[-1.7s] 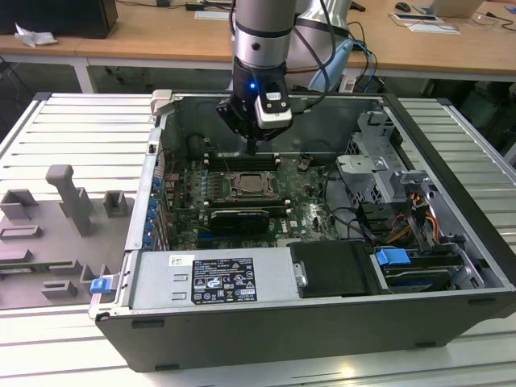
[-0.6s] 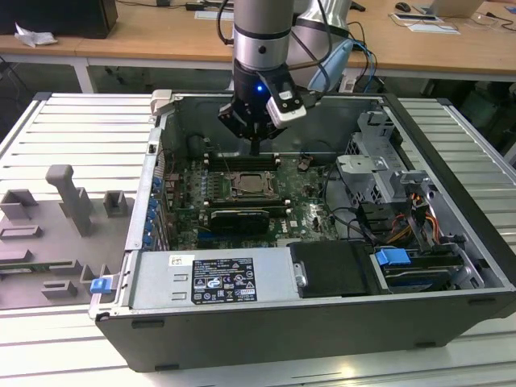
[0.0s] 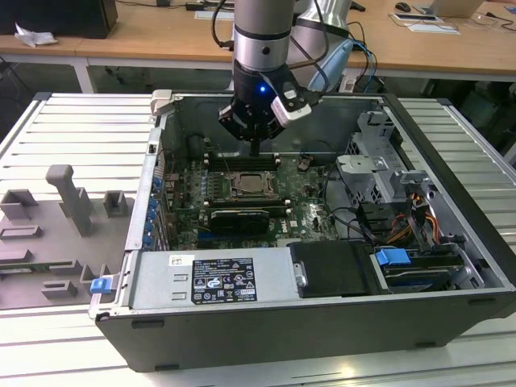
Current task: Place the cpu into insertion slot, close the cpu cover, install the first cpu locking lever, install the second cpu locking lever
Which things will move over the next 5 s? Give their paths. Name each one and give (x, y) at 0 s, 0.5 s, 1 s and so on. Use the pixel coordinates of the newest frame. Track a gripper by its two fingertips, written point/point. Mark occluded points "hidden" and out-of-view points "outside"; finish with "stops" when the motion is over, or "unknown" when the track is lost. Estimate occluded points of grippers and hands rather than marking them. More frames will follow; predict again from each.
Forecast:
gripper: (255, 156)/(254, 156) (249, 156)/(249, 156) (235, 157)/(235, 157) (229, 157)/(229, 157) (221, 157)/(221, 157) (215, 157)/(215, 157) (214, 157)/(214, 157) (213, 155)/(213, 155) (213, 153)/(213, 153) (219, 152)/(218, 152) (228, 153)/(227, 153)

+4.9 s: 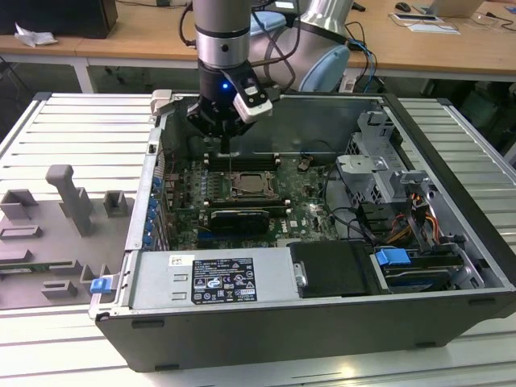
metal CPU locking lever: (230, 159) (241, 163) (248, 165) stops
gripper: (226, 152)/(225, 152) (234, 153)/(234, 153) (240, 152)/(239, 152) (240, 153)/(240, 153) (244, 156)/(244, 156) (248, 160)/(248, 160) (252, 160)/(252, 160) (255, 161)/(255, 161) stops

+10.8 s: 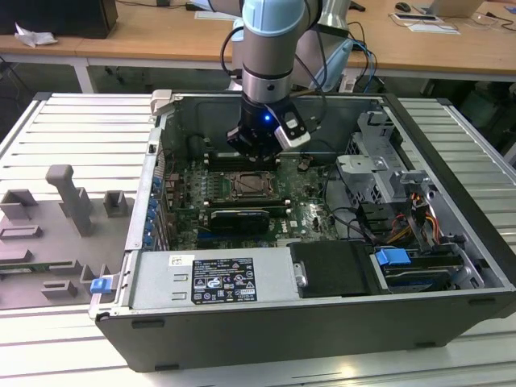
gripper: (259, 169)/(258, 169) (259, 169)/(258, 169) (259, 170)/(259, 170) (259, 171)/(259, 171) (259, 168)/(259, 168) (260, 159)/(260, 159) (261, 159)/(260, 159) (262, 163)/(261, 163) (262, 166)/(262, 166) stops

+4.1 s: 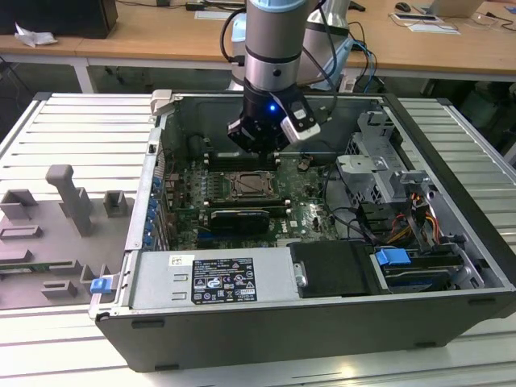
gripper: (262, 166)/(262, 166) (262, 167)/(262, 167) (262, 169)/(262, 169) (263, 172)/(263, 172) (264, 178)/(263, 178) (263, 183)/(262, 183) (259, 185)/(259, 186) (255, 187)/(255, 187) (246, 188)/(246, 188) stops

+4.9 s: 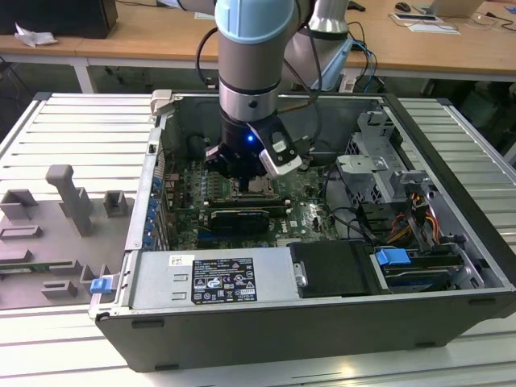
gripper: (245, 190)/(244, 190) (243, 192)/(243, 192) (238, 193)/(237, 193) (237, 198)/(236, 198) (236, 200)/(235, 200) (235, 201)/(234, 201) (233, 201)/(233, 201) (233, 200)/(233, 200) (232, 198)/(232, 198) stops

